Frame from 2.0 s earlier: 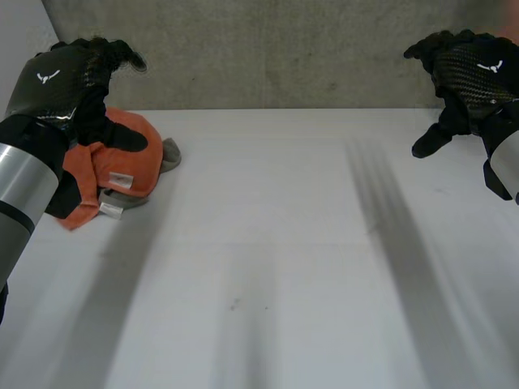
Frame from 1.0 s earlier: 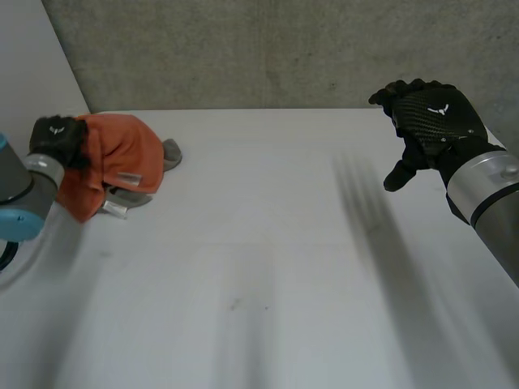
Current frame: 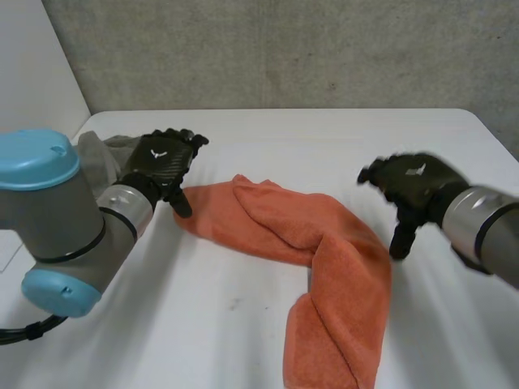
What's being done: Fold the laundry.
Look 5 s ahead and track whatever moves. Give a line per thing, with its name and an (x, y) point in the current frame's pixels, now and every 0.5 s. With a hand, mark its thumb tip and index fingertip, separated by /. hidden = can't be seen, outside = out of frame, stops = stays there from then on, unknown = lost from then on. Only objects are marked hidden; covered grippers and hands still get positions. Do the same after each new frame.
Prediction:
orange towel: (309, 264) (309, 261) (301, 223) (268, 200) (270, 224) (270, 224) (271, 224) (282, 211) (291, 202) (291, 197) (273, 234)
left robot hand: (188, 214)/(206, 141) (204, 228)/(221, 194) (165, 175)/(175, 151) (137, 123)/(135, 98) (144, 212)/(147, 147) (173, 306)/(198, 230) (172, 303)/(195, 232) (175, 302)/(195, 233) (222, 294)/(228, 224) (261, 280)/(250, 212) (221, 239)/(211, 195)
right robot hand: (396, 256)/(359, 180) (344, 283)/(334, 224) (360, 170)/(348, 139) (379, 129)/(363, 99) (326, 177)/(304, 112) (381, 249)/(367, 192) (369, 206)/(369, 190) (378, 127)/(372, 111) (354, 99)/(348, 84) (326, 83)/(322, 69) (340, 106)/(335, 96)

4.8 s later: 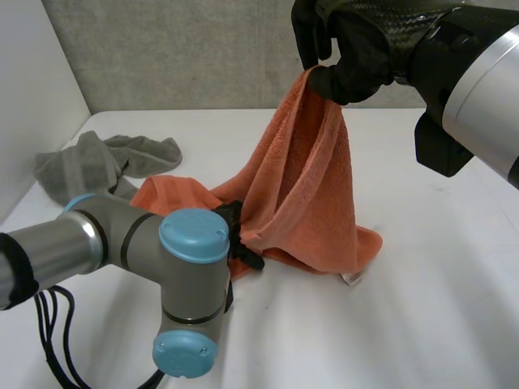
orange towel: (281, 198) (264, 274) (254, 280) (262, 258) (275, 247) (276, 245) (274, 245) (288, 235) (291, 152) (274, 89) (279, 213)
left robot hand: (261, 267)/(241, 207) (177, 210)/(178, 182) (161, 211)/(167, 185) (152, 216)/(158, 189) (181, 251)/(190, 219) (187, 261)/(193, 229) (186, 265)/(188, 234) (170, 259)/(176, 228) (142, 151)/(148, 126) (133, 70)/(136, 49) (158, 257)/(171, 217)
right robot hand: (313, 80)/(310, 67) (370, 133)/(362, 126) (304, 315)/(277, 254) (341, 252)/(326, 225) (362, 218)/(338, 170) (357, 239)/(343, 185) (349, 254)/(347, 211) (380, 210)/(370, 185) (426, 107)/(411, 90) (439, 53)/(425, 42) (425, 247)/(402, 215)

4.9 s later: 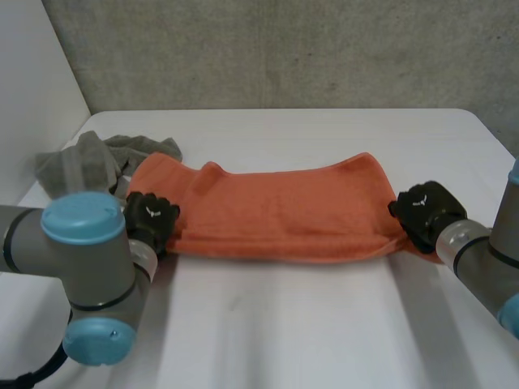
orange towel: (278, 212) (281, 216) (290, 193) (300, 170) (307, 171) (313, 187) (316, 204) (306, 216) (300, 239) (292, 49) (284, 188)
left robot hand: (161, 253)/(175, 216) (143, 273)/(153, 219) (138, 202)/(148, 153) (134, 130)/(143, 88) (131, 124)/(140, 85) (129, 161)/(138, 123) (120, 198)/(130, 161) (85, 232)/(100, 194) (122, 203)/(137, 169) (74, 52)/(69, 15) (123, 242)/(134, 206)
right robot hand: (419, 247)/(394, 212) (448, 245)/(434, 225) (460, 190)/(446, 169) (473, 136)/(458, 113) (475, 152)/(461, 126) (468, 216)/(459, 185) (473, 263)/(467, 231) (517, 244)/(515, 221) (487, 214)/(467, 190) (517, 23)/(516, 5) (445, 217)/(430, 199)

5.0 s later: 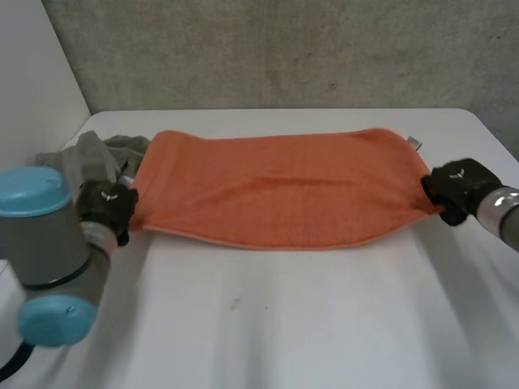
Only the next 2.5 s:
orange towel: (284, 188) (289, 255) (292, 223) (292, 228) (292, 228) (324, 234)
left robot hand: (123, 242)/(134, 206) (99, 292)/(126, 246) (144, 186)/(154, 150) (147, 213)/(162, 150) (152, 236)/(163, 168) (152, 237)/(162, 169)
right robot hand: (445, 217)/(430, 199) (486, 279)/(462, 258) (448, 203)/(428, 169) (445, 239)/(424, 180) (453, 252)/(448, 237) (513, 259)/(505, 236)

